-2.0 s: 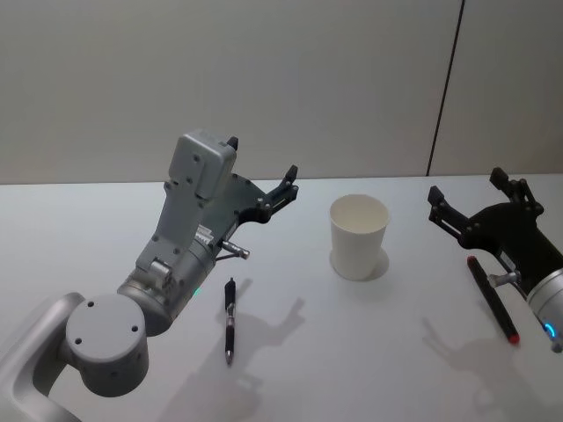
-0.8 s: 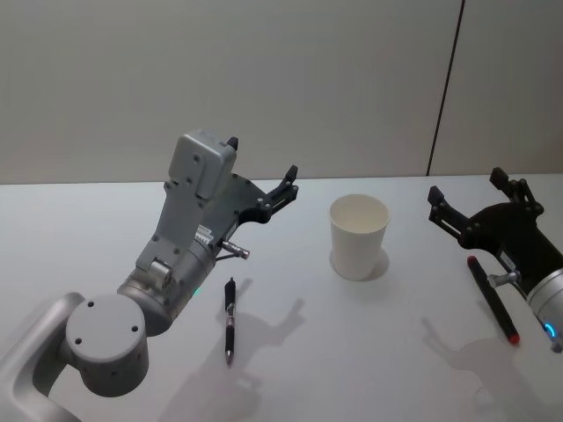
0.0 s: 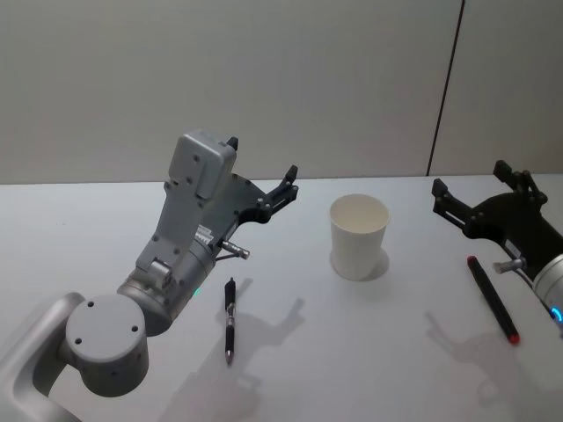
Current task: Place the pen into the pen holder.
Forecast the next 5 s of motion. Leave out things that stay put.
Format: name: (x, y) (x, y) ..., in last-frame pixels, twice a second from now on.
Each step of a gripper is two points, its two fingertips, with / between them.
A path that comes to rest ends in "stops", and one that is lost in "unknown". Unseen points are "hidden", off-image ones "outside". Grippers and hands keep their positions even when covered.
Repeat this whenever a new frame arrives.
robot's right gripper: (436, 187)/(495, 168) (447, 192)/(505, 174) (452, 204)/(509, 187) (460, 217)/(516, 202) (462, 231)/(516, 217) (460, 238)/(513, 224) (460, 247)/(512, 234) (461, 258)/(512, 248) (459, 265)/(510, 257) (456, 267)/(505, 261) (466, 269)/(493, 266)

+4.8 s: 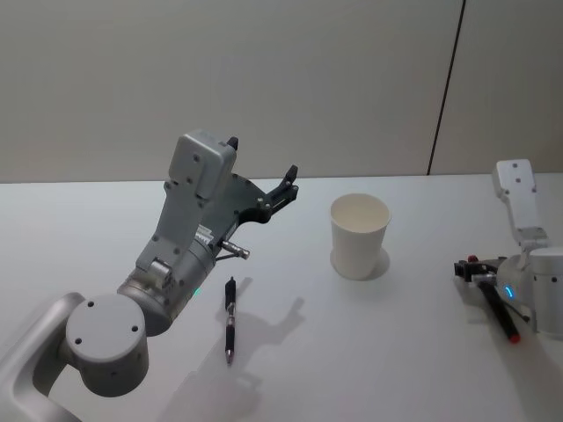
black marker with red ends: (494, 300) (494, 299) (492, 297) (484, 269) (476, 236) (467, 194) (451, 157) (433, 141) (419, 141) (404, 141) (393, 145)
robot's right gripper: (461, 268)/(497, 263) (473, 271)/(486, 269) (473, 268)/(482, 267) (466, 239)/(475, 238) (459, 202)/(469, 200) (453, 156)/(463, 154) (439, 113)/(450, 111) (422, 97)/(433, 95) (405, 94)/(416, 92) (395, 99)/(406, 97) (386, 107)/(396, 105)

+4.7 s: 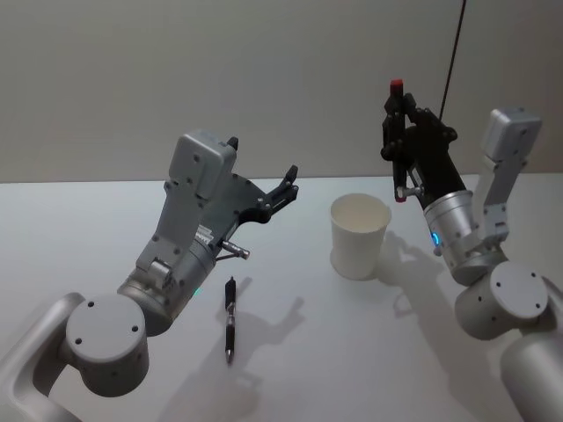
black marker with red ends: (398, 141) (390, 147) (382, 154) (374, 160) (369, 165) (362, 189) (353, 219) (351, 217) (350, 220) stops
robot's right gripper: (391, 102)/(402, 100) (382, 111)/(392, 109) (373, 117)/(383, 115) (367, 122)/(377, 120) (361, 128)/(371, 126) (354, 130)/(371, 127) (342, 132)/(383, 124) (343, 133)/(394, 122) (365, 131)/(417, 121) (400, 132)/(452, 122) (427, 129)/(480, 118)

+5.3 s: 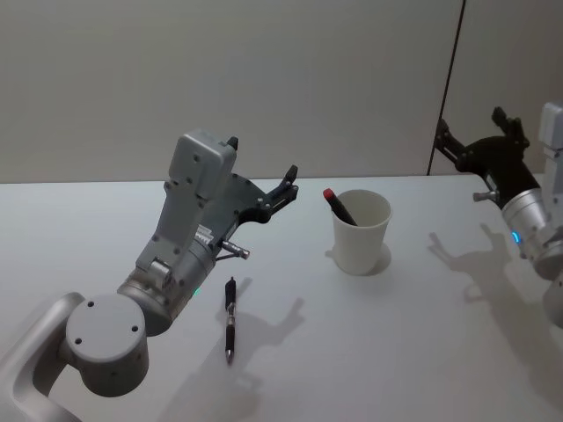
robot's left gripper: (233, 148)/(290, 177) (233, 148)/(290, 177) (233, 148)/(290, 177) (233, 148)/(290, 177) (233, 148)/(290, 177) (228, 163)/(284, 190) (220, 194)/(275, 215) (210, 232)/(264, 249) (198, 259)/(251, 273) (191, 284)/(242, 298) (190, 296)/(240, 310)
robot's right gripper: (440, 126)/(494, 113) (463, 126)/(518, 111) (484, 138)/(539, 122) (494, 149)/(549, 132) (498, 152)/(553, 135) stops

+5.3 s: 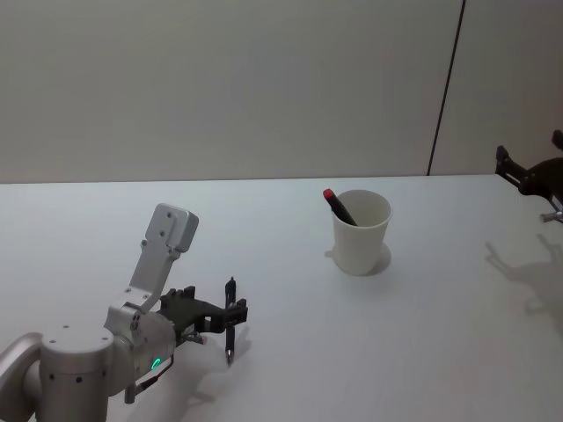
black and silver ballpoint pen: (230, 321) (230, 321) (230, 321) (230, 321) (230, 321) (230, 321) (233, 321) (243, 319) (238, 312) (220, 277) (214, 236)
robot's left gripper: (191, 299)/(240, 314) (193, 303)/(242, 318) (196, 307)/(243, 324) (200, 311)/(246, 331) (201, 313)/(247, 334) (204, 316)/(246, 334) (220, 330)/(240, 338) (230, 340)/(237, 343) (222, 334)/(229, 337) (204, 297)/(212, 300) (199, 256)/(207, 260)

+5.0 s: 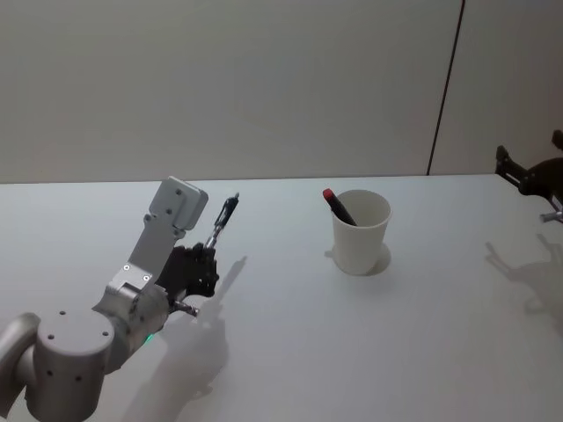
black and silver ballpoint pen: (214, 236) (236, 194) (277, 173) (314, 164) (344, 165) (371, 171) (393, 175) (413, 178) (423, 179) (428, 179) (431, 179)
robot's left gripper: (199, 256)/(207, 260) (219, 216)/(227, 220) (256, 195)/(264, 200) (292, 184)/(299, 191) (318, 184)/(324, 191) (344, 189)/(349, 196) (369, 190)/(373, 198) (389, 194)/(393, 202) (400, 195)/(404, 203) stops

